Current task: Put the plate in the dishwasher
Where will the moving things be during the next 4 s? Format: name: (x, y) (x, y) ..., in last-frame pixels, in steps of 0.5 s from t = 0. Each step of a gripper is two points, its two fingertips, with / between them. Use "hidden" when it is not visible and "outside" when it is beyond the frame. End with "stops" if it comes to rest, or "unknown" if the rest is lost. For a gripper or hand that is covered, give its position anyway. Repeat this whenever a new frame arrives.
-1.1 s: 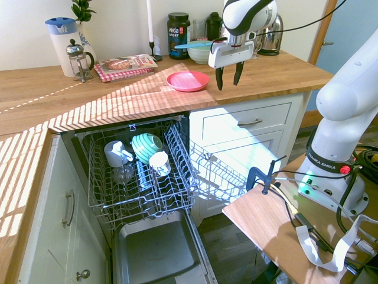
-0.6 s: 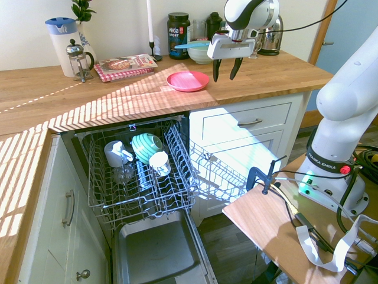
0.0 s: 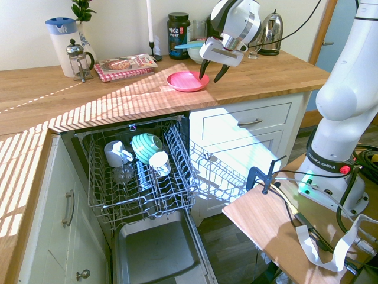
pink plate: (188, 81) (186, 82) (183, 82) (181, 78) (169, 61) (128, 120) (116, 138) (125, 157) (125, 167)
robot gripper: (200, 79)/(214, 82) (197, 80)/(208, 82) (198, 82)/(204, 83) (197, 76)/(201, 76) (183, 50)/(186, 50) (137, 96)/(139, 95) (114, 120)/(116, 119) (107, 148)/(109, 146) (108, 157)/(109, 155)

